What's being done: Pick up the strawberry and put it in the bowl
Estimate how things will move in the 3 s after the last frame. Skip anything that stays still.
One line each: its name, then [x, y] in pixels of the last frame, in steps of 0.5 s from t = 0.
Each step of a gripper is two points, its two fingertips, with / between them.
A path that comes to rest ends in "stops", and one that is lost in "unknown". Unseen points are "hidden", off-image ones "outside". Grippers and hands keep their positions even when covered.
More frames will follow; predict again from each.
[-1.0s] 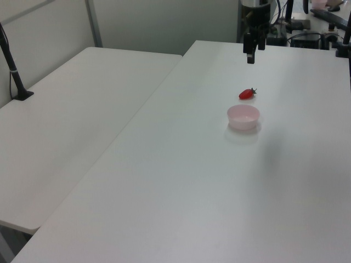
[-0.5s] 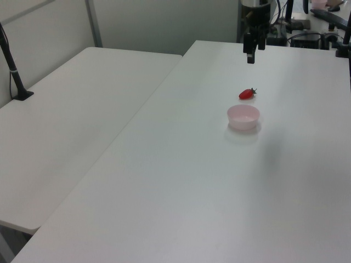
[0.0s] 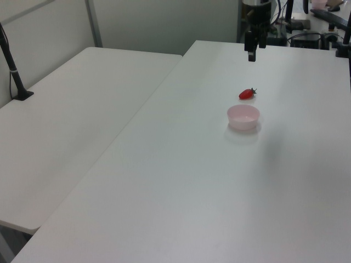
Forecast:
gripper: [262, 49]/[252, 61] [265, 41]/[259, 53] [255, 57]/[257, 68] [250, 75]/[254, 86] [248, 91]/[251, 98] [247, 91]/[250, 96] [245, 89]/[247, 95]

